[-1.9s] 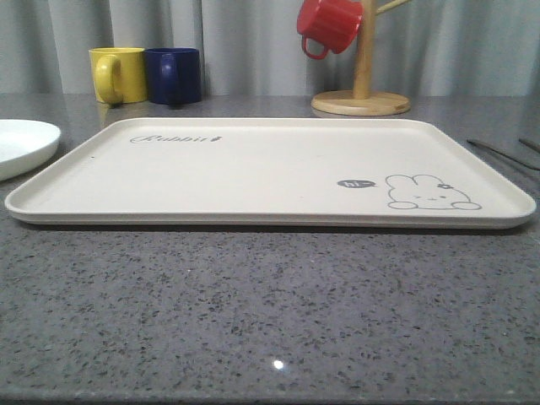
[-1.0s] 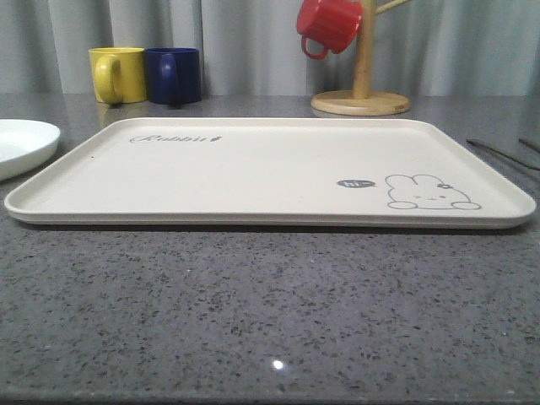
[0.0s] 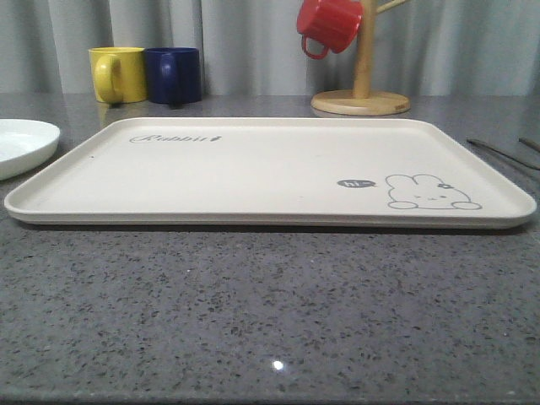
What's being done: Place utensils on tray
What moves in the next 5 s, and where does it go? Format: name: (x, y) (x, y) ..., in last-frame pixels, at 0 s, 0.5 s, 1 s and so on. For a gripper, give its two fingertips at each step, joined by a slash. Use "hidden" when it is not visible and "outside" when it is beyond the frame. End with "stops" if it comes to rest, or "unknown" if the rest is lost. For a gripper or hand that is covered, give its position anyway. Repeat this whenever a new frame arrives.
white plate: (22, 148) (22, 148) (22, 148) (22, 148) (19, 140) (20, 113) (66, 45) (172, 101) (195, 152) (197, 160) (197, 160)
robot's left gripper: outside outside outside outside outside outside outside (120, 96)/(121, 96) (132, 131)/(133, 130) (122, 130)/(144, 124) outside

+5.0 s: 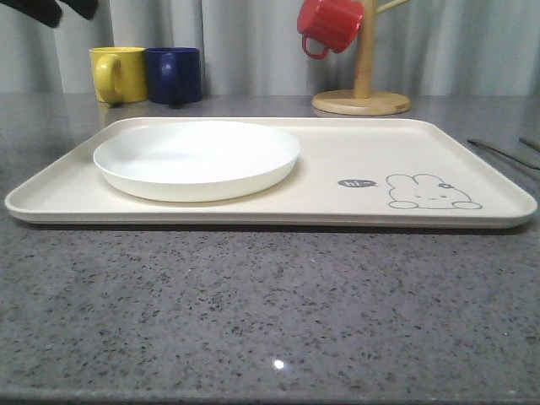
robot's right gripper: outside outside outside outside outside outside outside outside outside (521, 146)/outside (518, 170)/outside

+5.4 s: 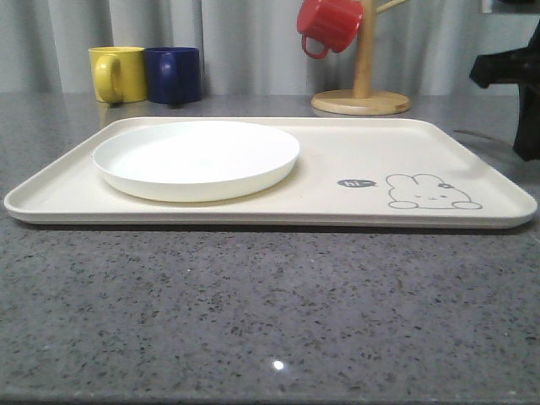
metal fork: (508, 144) (450, 131) (391, 117) (369, 133) (355, 156) (344, 175) stops
metal chopsticks: hidden hidden (532, 145) (532, 145) (532, 145) (532, 145) (532, 145) (532, 145) (532, 145) (532, 144) (525, 128)
robot's right gripper: (536, 152)/outside (431, 90)/(437, 90) (373, 95)/(379, 96) (349, 129)/(355, 130) (343, 156)/(352, 157) (328, 138)/(369, 145) (477, 62)/(528, 63) outside outside outside outside

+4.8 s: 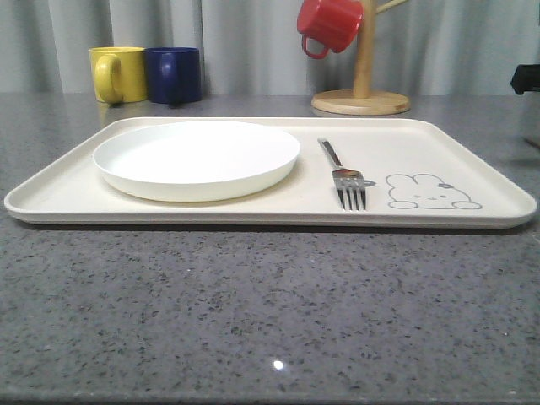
metal chopsticks: (533, 143) (513, 104) (470, 130) (427, 156) (392, 177) stops
robot's right gripper: outside (506, 98)/(517, 100) (391, 125)/(400, 127) (383, 153)/(393, 156) (376, 154)/(400, 161) (417, 98)/(450, 105) outside outside outside outside (460, 84)/(466, 85)

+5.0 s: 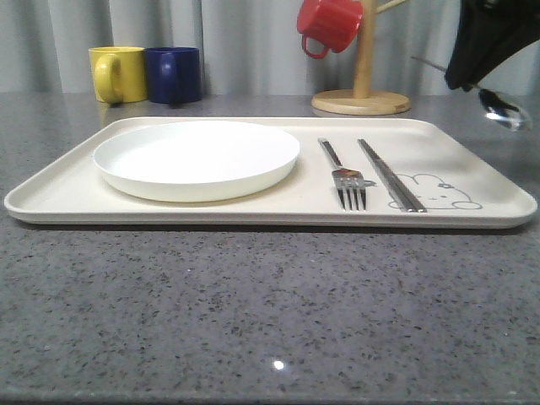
metal spoon: (483, 95) (468, 121) (454, 148) (440, 174) stops
robot's right gripper: (460, 84)/(466, 85) (427, 139)/(433, 140) (423, 144)/(429, 145) (421, 160)/(428, 161) (416, 150)/(446, 154) (507, 26)/outside outside outside outside outside outside

